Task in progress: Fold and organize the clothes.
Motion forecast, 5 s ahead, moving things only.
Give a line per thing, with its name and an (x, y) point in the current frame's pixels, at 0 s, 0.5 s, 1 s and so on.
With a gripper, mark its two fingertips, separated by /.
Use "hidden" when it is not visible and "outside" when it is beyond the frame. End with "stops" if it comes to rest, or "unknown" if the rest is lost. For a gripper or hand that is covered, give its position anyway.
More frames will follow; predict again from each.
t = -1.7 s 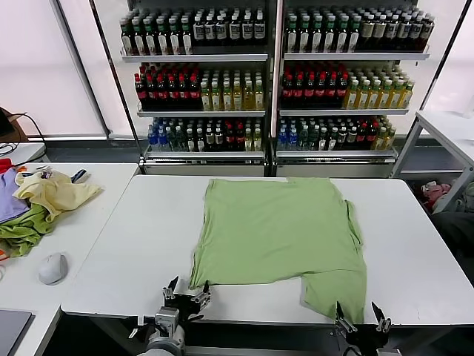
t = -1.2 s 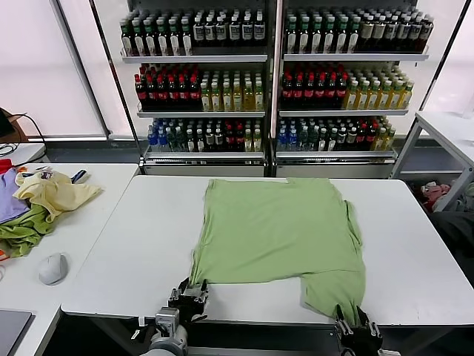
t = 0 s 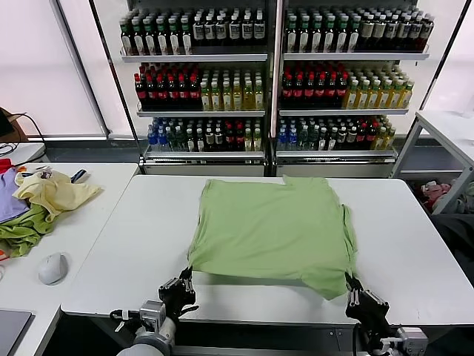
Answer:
light green polo shirt: (274, 232) (274, 220) (275, 217) (274, 217) (273, 217) (273, 217) (274, 217) (274, 218) (275, 221) (276, 229) (276, 241)
robot's left gripper: (189, 268)/(191, 268) (190, 249)/(192, 249) (194, 237)/(196, 238) (196, 234)/(199, 235) (181, 236)/(201, 242) (180, 242)/(206, 248) (187, 242)/(204, 245) (197, 242)/(202, 243) (196, 244)/(200, 244) (196, 258)/(199, 258) (191, 284)/(194, 284)
robot's right gripper: (354, 267)/(352, 267) (360, 239)/(358, 239) (356, 221)/(353, 221) (343, 221)/(339, 221) (360, 227)/(339, 229) (373, 244)/(344, 244) (358, 245)/(345, 245) (351, 249)/(349, 249) (353, 254)/(351, 254) (360, 268)/(358, 268) (371, 288)/(369, 289)

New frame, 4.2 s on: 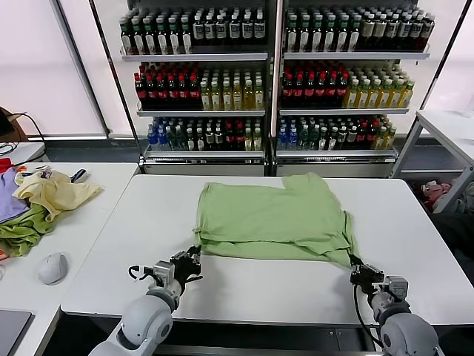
light green polo shirt: (276, 222) (276, 234) (276, 246) (276, 254) stops
robot's left gripper: (197, 247)/(200, 248) (195, 268)/(198, 269) (188, 290)/(191, 291) (176, 282)/(194, 287) (167, 243)/(195, 248) (180, 211)/(205, 214) (192, 207)/(216, 209) (190, 213)/(213, 215) (196, 219)/(208, 220) (199, 222)/(201, 222) (195, 218)/(196, 218)
robot's right gripper: (356, 259)/(354, 259) (363, 277)/(361, 277) (372, 292)/(369, 292) (385, 267)/(363, 268) (373, 228)/(343, 229) (349, 204)/(323, 206) (338, 196)/(314, 197) (330, 200)/(308, 200) (321, 208)/(311, 208) (316, 210)/(314, 210) (327, 203)/(325, 203)

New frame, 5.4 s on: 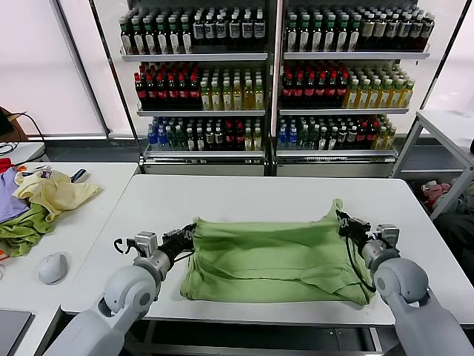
light green polo shirt: (275, 260) (275, 269) (275, 270) (275, 270) (272, 270) (246, 269) (189, 264) (200, 261) (212, 263) (216, 266) (216, 266)
robot's left gripper: (194, 225)/(196, 226) (195, 247)/(197, 247) (182, 245)/(198, 249) (176, 256)/(204, 257) (186, 268)/(198, 268) (173, 268)/(175, 268) (102, 241)/(105, 241) (144, 224)/(147, 224) (212, 231)/(214, 231) (240, 241)/(254, 240) (196, 241)/(221, 238)
robot's right gripper: (341, 213)/(339, 213) (350, 241)/(348, 241) (358, 251)/(344, 252) (365, 258)/(336, 258) (367, 259)/(338, 259) (367, 255)/(337, 255) (366, 251)/(336, 252) stops

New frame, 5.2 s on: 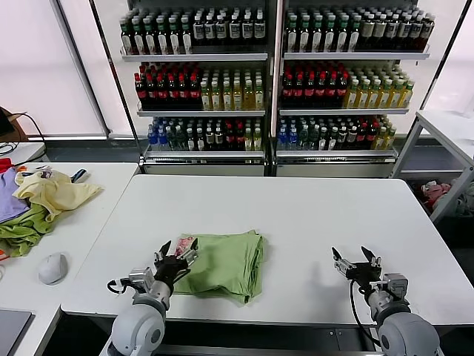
light green polo shirt: (216, 266) (216, 266) (216, 266) (179, 254) (143, 243) (120, 235) (153, 243) (186, 251) (199, 254) stops
robot's left gripper: (174, 243)/(201, 240) (166, 255)/(192, 254) (178, 261)/(187, 260) (175, 250)/(177, 249) (116, 227)/(118, 226) (117, 207)/(119, 206) (191, 233)/(193, 233) (228, 237)/(240, 241) (192, 235)/(222, 238) (146, 240)/(179, 239) (134, 245)/(168, 243)
robot's right gripper: (364, 250)/(335, 251) (364, 249)/(335, 250) (365, 248)/(336, 248) (365, 246)/(336, 247) (363, 244)/(334, 244) (360, 242)/(331, 243) (362, 240)/(333, 240) (354, 234)/(325, 235) (309, 236)/(281, 238) (264, 248)/(237, 250) (248, 251)/(233, 251)

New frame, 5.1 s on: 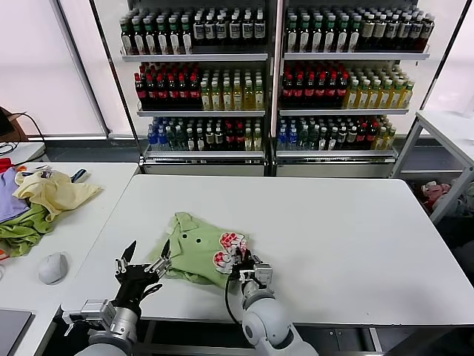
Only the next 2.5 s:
light green polo shirt: (201, 253) (239, 239) (274, 227) stops
robot's left gripper: (134, 245)/(168, 243) (136, 247)/(170, 246) (143, 247)/(176, 246) (148, 244)/(180, 244) stops
robot's right gripper: (247, 250)/(235, 250) (270, 225)/(268, 226) (315, 205)/(309, 207) (349, 202)/(325, 207) (366, 225)/(334, 230) (377, 232)/(343, 237)

